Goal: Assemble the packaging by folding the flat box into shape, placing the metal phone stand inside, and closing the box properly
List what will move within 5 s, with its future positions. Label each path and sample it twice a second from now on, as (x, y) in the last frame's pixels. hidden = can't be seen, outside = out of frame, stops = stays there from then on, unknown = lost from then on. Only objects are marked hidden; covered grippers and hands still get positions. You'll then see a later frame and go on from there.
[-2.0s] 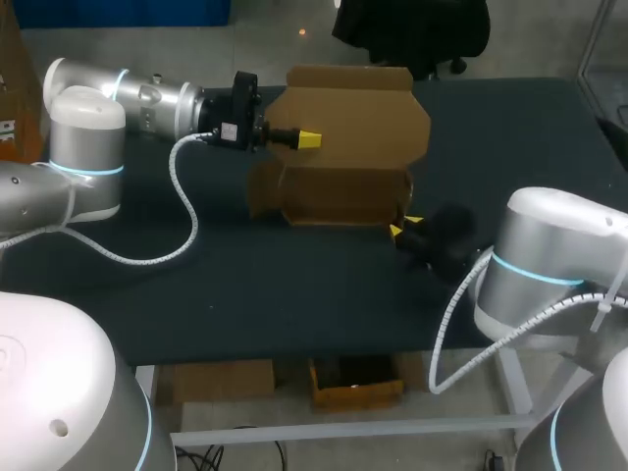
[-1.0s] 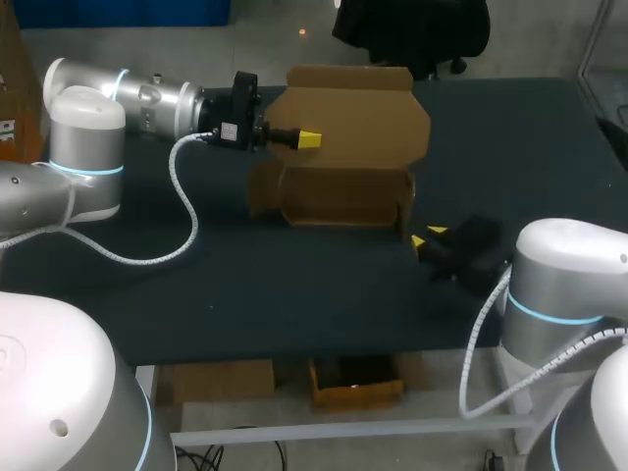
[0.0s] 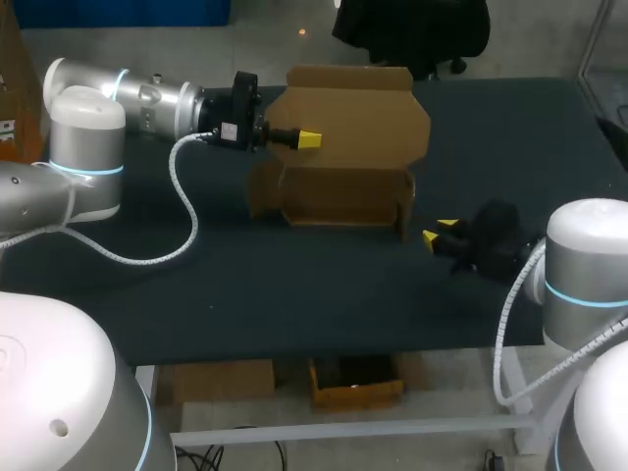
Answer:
robot's left gripper: (313, 137) (313, 137) (313, 137) (313, 137) (313, 137) (314, 137) (317, 145) (315, 138) (315, 131) (315, 128) (312, 109)
robot's right gripper: (440, 231) (438, 227) (432, 233) (435, 229) (434, 231) (434, 238) (434, 236) (434, 235) (433, 238) (429, 244) (427, 248)

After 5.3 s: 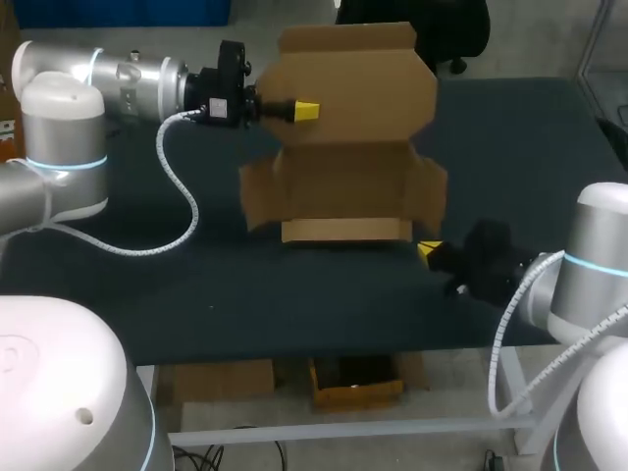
robot's left gripper: (309, 107) (313, 115) (315, 117) stops
robot's right gripper: (429, 249) (429, 251) (421, 250) (404, 250) (383, 247) (367, 241) (359, 241) stops

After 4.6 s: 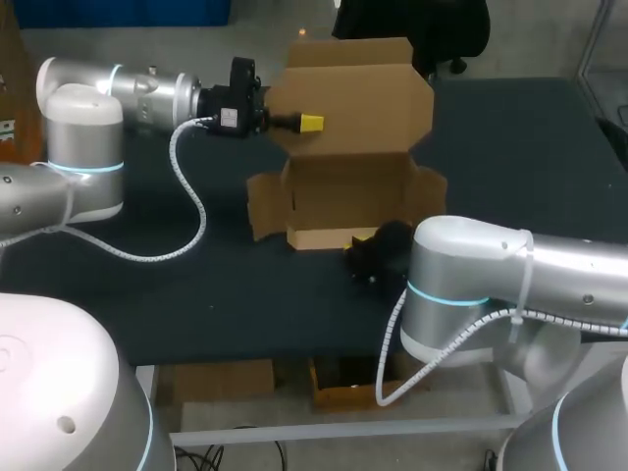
brown cardboard box: (348, 146) (348, 146) (348, 146) (348, 147) (348, 150) (348, 156) (349, 161) (349, 163) (350, 167) stops
robot's left gripper: (314, 120) (314, 120) (314, 120) (314, 120) (315, 129) (314, 141) (315, 146) (316, 148) (317, 155) (317, 161) (318, 162)

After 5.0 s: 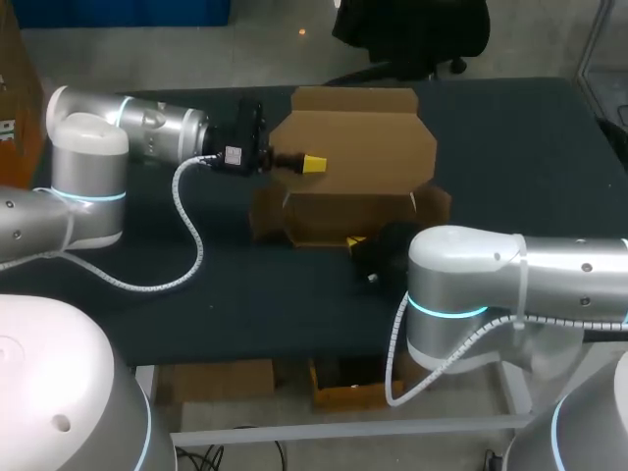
robot's right gripper: (357, 243) (356, 243) (354, 243) (364, 254) (405, 260) (435, 262) (471, 264) (477, 258) (459, 240) (457, 230) (450, 221)

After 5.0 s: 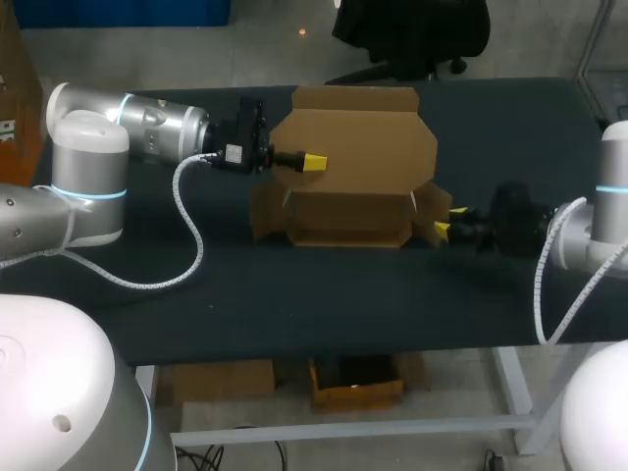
robot's right gripper: (450, 221) (443, 218) (437, 221) (424, 228) (414, 237) (408, 243) (409, 252) (422, 265) (431, 270) (452, 265) (456, 250)

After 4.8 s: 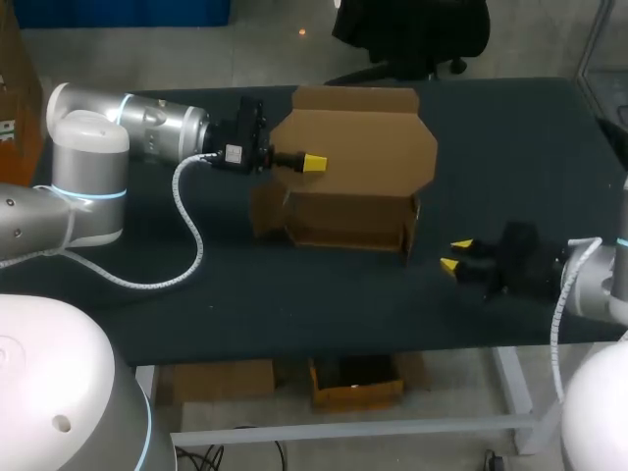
robot's right gripper: (456, 255) (450, 245) (436, 233) (427, 231) (418, 228) (414, 226) (409, 226) stops

